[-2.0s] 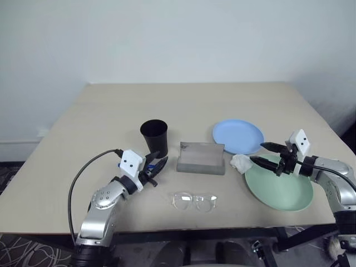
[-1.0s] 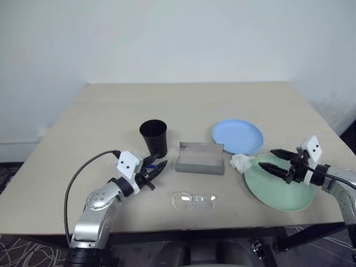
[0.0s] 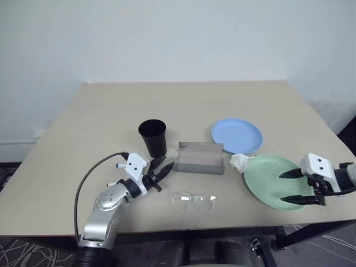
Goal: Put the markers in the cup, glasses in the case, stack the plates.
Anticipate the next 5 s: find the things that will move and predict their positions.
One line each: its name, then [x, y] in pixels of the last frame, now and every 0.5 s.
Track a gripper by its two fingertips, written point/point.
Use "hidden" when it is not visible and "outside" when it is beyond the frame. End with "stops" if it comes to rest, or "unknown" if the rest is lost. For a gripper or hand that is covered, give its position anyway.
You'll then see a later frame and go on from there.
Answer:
green plate: [279, 183] [275, 181] [275, 180] [275, 180] [275, 180] [275, 180] [270, 173] [262, 162] [250, 136] [239, 127] [228, 132]
crumpled white tissue: [241, 163] [238, 162] [238, 162] [238, 162] [238, 162] [238, 162] [237, 162] [235, 162] [233, 163] [230, 163] [230, 163]
clear glasses: [194, 201] [192, 201] [191, 201] [191, 201] [191, 201] [191, 201] [191, 201] [191, 201] [189, 202] [187, 203] [186, 203]
gray glasses case: [201, 159] [199, 158] [198, 158] [198, 158] [198, 158] [198, 158] [198, 158] [197, 158] [195, 158] [191, 159] [191, 159]
marker with black cap: [126, 180] [124, 182] [124, 182] [124, 182] [124, 182] [124, 182] [124, 182] [123, 183] [120, 185] [117, 188] [117, 189]
marker with blue cap: [137, 166] [135, 167] [134, 167] [134, 167] [134, 167] [134, 167] [133, 167] [132, 168] [130, 169] [128, 171] [127, 172]
left gripper: [166, 156]/[174, 162] [169, 155]/[177, 161] [169, 155]/[177, 161] [181, 157]/[188, 164] [190, 160]/[196, 168] [192, 160]/[198, 168] stops
right gripper: [279, 176]/[280, 199] [290, 165]/[291, 186] [292, 158]/[289, 175] [292, 161]/[284, 171] [292, 162]/[285, 169] [291, 164]/[289, 167] [287, 157]/[285, 158] [280, 142]/[279, 144] [273, 121]/[271, 123] [262, 117]/[262, 119] [251, 119]/[252, 122]

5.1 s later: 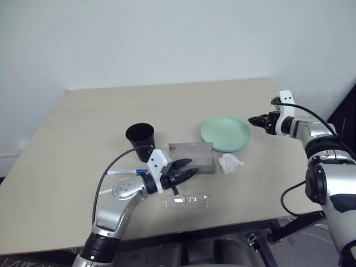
crumpled white tissue: [230, 163] [230, 163] [230, 163] [229, 162] [230, 144] [234, 134] [237, 137] stops
left gripper: [192, 159]/[199, 168] [191, 158]/[198, 167] [190, 157]/[197, 165] [190, 156]/[197, 165] [190, 156]/[197, 165] [190, 156]/[196, 165] [188, 157]/[194, 165] [188, 171]/[191, 181] [188, 186]/[188, 197] [190, 193]/[188, 202] [190, 194]/[189, 196]
right gripper: [249, 119]/[250, 122] [246, 134]/[238, 142] [237, 153]/[229, 164] [233, 158]/[229, 165] [234, 142]/[232, 145] [237, 128]/[230, 134] [238, 125]/[227, 136] [234, 134]/[225, 148] [229, 143]/[223, 160] stops

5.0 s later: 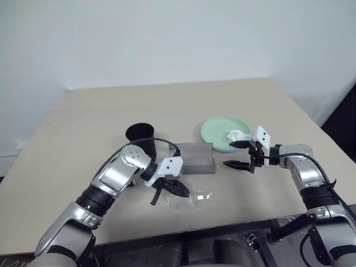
clear glasses: [189, 199] [191, 154] [193, 155] [192, 161] [192, 163] [192, 164] [193, 164] hidden hidden hidden hidden
gray glasses case: [191, 159] [191, 159] [191, 159] [191, 159] [191, 159] [192, 159] [193, 162] [193, 169] [192, 172] stops
left gripper: [190, 194]/[189, 196] [191, 149]/[190, 152] [193, 151]/[192, 153] [192, 156]/[191, 162] [192, 148]/[191, 157] [190, 132]/[189, 136] [192, 144]/[191, 148] [192, 157]/[192, 160] [186, 162]/[186, 164] [151, 168]/[150, 179] [133, 174]/[131, 190]

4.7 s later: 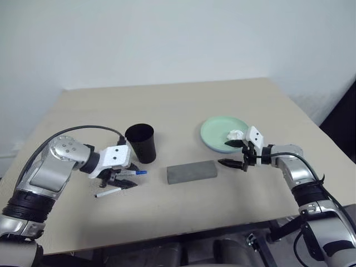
marker with black cap: [116, 190] [116, 190] [117, 189] [120, 190] [145, 135] [148, 104] [142, 107] [139, 117] [144, 139] [145, 145] [145, 145]
left gripper: [139, 170]/[137, 185] [129, 177]/[127, 193] [123, 183]/[121, 198] [126, 188]/[126, 191] [149, 131]/[150, 134] [150, 101]/[152, 103] [143, 103]/[146, 105] [140, 113]/[142, 115] [137, 112]/[148, 117] [129, 106]/[139, 116] [119, 124]/[123, 138]
right gripper: [224, 143]/[217, 161] [223, 145]/[216, 163] [222, 147]/[215, 164] [222, 147]/[215, 164] [223, 146]/[216, 164] [219, 134]/[212, 153] [217, 124]/[210, 143] [217, 120]/[209, 139] stops

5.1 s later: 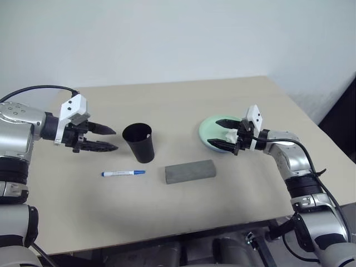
marker with blue cap: [125, 173] [125, 173] [125, 173] [125, 174] [127, 176] [177, 140] [145, 87] [139, 101] [138, 107] [137, 122] [137, 136]
left gripper: [116, 133]/[118, 148] [113, 157]/[111, 172] [118, 168]/[115, 182] [120, 171]/[117, 183] [122, 175]/[121, 180] [171, 143]/[171, 149] [146, 96]/[149, 99] [139, 108]/[143, 110] [139, 113]/[143, 115] [140, 118]/[146, 123] [142, 123]/[150, 131]
right gripper: [215, 122]/[207, 140] [216, 122]/[207, 140] [217, 122]/[209, 141] [217, 122]/[209, 141] [217, 122]/[209, 141] [216, 125]/[208, 143] [216, 124]/[207, 142] [215, 124]/[207, 142] [215, 123]/[207, 142] [215, 127]/[207, 145] [215, 130]/[207, 148]

